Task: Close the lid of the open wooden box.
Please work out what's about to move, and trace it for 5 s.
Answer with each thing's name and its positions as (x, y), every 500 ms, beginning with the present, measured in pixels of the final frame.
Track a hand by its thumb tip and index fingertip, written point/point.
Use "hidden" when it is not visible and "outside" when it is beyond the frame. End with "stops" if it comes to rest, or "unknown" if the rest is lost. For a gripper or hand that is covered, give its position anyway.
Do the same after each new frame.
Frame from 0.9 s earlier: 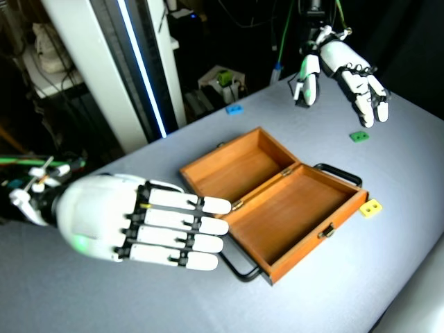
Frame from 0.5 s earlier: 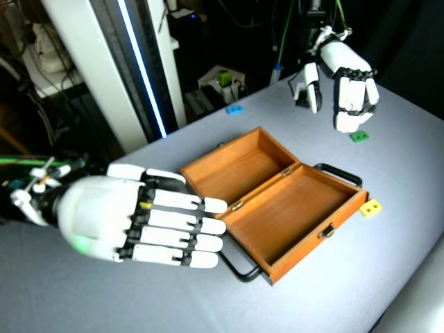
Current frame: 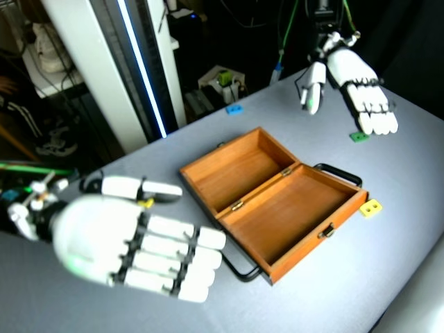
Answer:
wooden box lid: (293, 217) (293, 217) (293, 217) (293, 217) (293, 217) (293, 214) (281, 190) (269, 166) (256, 154) (249, 149) (248, 148)
left robot hand: (181, 192)/(225, 239) (182, 216)/(221, 268) (187, 232)/(224, 284) (198, 228)/(237, 277) (203, 228)/(244, 274) (207, 225)/(244, 277) (204, 200)/(251, 244) (202, 174)/(257, 210) (194, 143)/(253, 168) (181, 118)/(243, 135) (172, 113)/(235, 118)
right robot hand: (312, 113)/(368, 133) (307, 133)/(356, 159) (304, 147)/(350, 177) (310, 159)/(354, 185) (304, 162)/(347, 185) (308, 159)/(352, 182) (304, 141)/(351, 169) (300, 124)/(349, 156) (300, 104)/(346, 145) (299, 100)/(340, 142) (297, 101)/(336, 144)

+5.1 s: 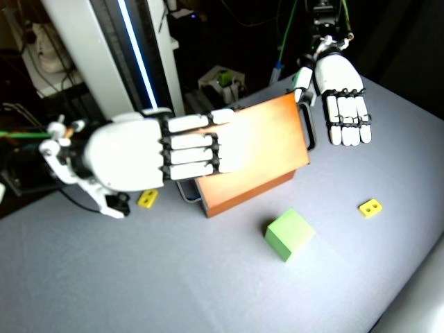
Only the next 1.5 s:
left robot hand: (171, 112)/(234, 114) (153, 87)/(217, 87) (154, 94)/(218, 92) (155, 101)/(218, 98)
right robot hand: (296, 101)/(336, 144) (293, 103)/(331, 147) (288, 111)/(323, 146) (282, 118)/(316, 144)

